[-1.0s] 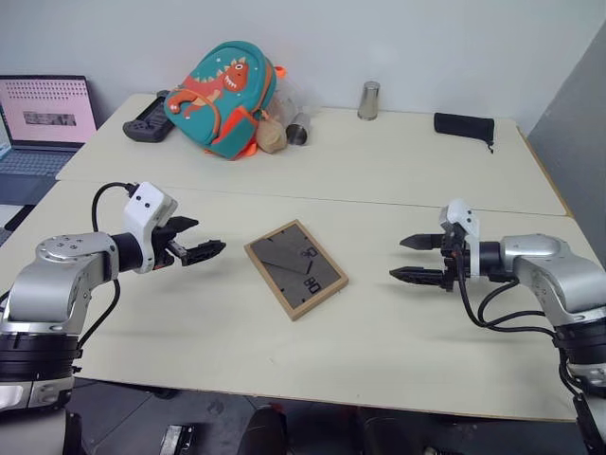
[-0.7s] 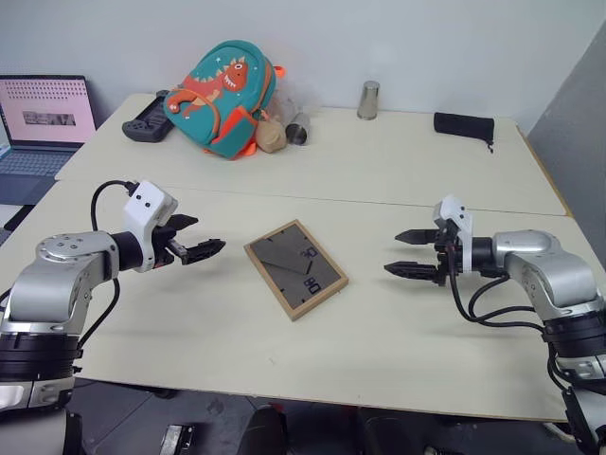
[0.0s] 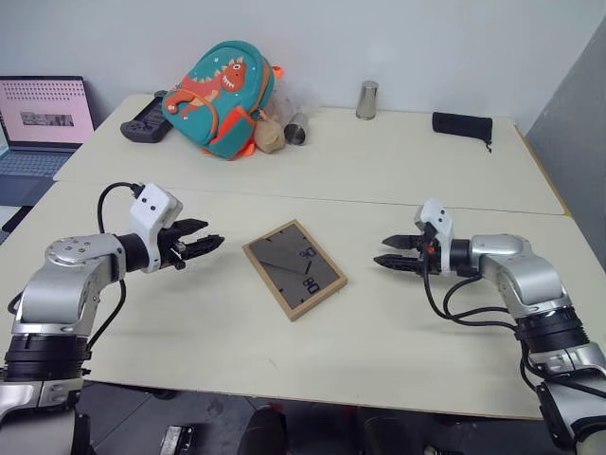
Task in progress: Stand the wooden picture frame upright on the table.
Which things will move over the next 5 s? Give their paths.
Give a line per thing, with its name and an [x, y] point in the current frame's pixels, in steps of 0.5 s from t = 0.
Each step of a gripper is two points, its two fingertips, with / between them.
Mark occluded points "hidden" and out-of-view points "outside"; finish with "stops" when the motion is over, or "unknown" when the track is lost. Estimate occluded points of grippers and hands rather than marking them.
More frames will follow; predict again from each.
wooden picture frame: [296, 269] [296, 269] [299, 268] [298, 265] [298, 265] [313, 266] [324, 269] [333, 271] [326, 269] [317, 266] [317, 257]
left gripper: [208, 224]/[225, 238] [232, 249]/[234, 250] [258, 246]/[259, 247] [268, 238]/[269, 239] [260, 260]/[261, 261] [279, 262]/[280, 263] [283, 271]/[287, 276] [282, 282]/[290, 292] [300, 287]/[306, 284] [312, 289]/[319, 284] [313, 283]/[318, 278]
right gripper: [382, 242]/[373, 259] [355, 258]/[354, 260] [339, 281]/[338, 282] [332, 285]/[331, 286] [333, 266]/[332, 268] [347, 266]/[346, 267] [361, 268]/[360, 269] [374, 267]/[373, 268] [362, 278]/[361, 279] [349, 281]/[348, 282] [359, 268]/[357, 270]

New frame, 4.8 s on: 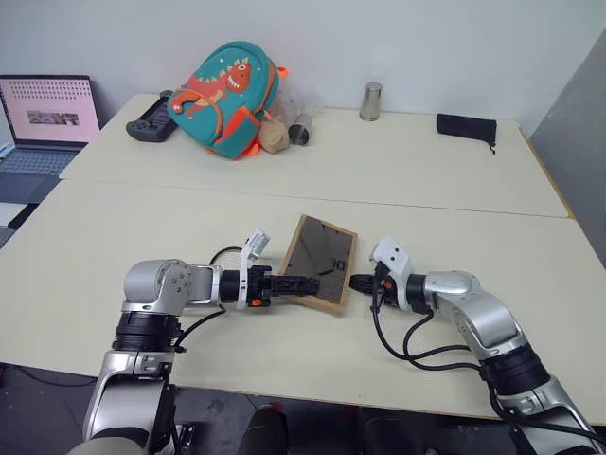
wooden picture frame: [317, 264] [316, 246] [322, 242] [323, 238] [325, 236] [326, 237] [327, 233] [330, 221] [336, 206] [340, 201] [344, 201]
left gripper: [315, 288]/[320, 283] [310, 275]/[314, 271] [317, 272]/[322, 268] [319, 269]/[323, 265] [320, 267]/[324, 263] [317, 269]/[321, 263] [304, 261]/[309, 254] [277, 242]/[283, 234] [259, 230]/[279, 240] [253, 229]/[282, 251] [252, 230]/[281, 252]
right gripper: [349, 281]/[348, 282] [372, 249]/[369, 252] [333, 219]/[317, 234] [337, 226]/[322, 245] [344, 221]/[330, 245] [346, 203]/[334, 233] [345, 198]/[337, 228] [346, 204]/[339, 226] [347, 210]/[338, 226] [347, 215]/[336, 229] [349, 215]/[333, 233]

